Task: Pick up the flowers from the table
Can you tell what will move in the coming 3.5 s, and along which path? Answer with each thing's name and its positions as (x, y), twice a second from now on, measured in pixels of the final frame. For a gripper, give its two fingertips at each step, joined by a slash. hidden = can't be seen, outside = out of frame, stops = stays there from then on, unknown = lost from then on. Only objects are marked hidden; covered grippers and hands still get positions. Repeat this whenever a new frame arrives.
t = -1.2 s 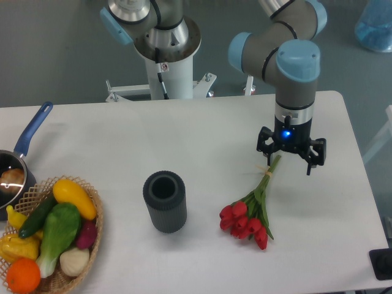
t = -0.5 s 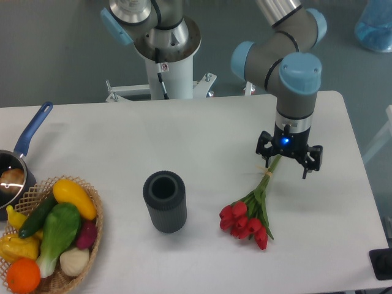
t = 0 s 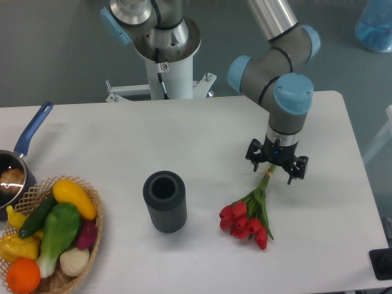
bouquet of red tulips: (251, 209) (251, 209) (251, 209) (251, 209) (250, 208) (250, 208) (255, 209) (265, 218)
gripper: (290, 181)/(259, 170) (275, 182)/(246, 169) (276, 188)/(248, 174) (274, 189)/(248, 176) (268, 188)/(253, 180) (264, 186)/(259, 184) (267, 187)/(263, 185) (279, 192)/(275, 190)

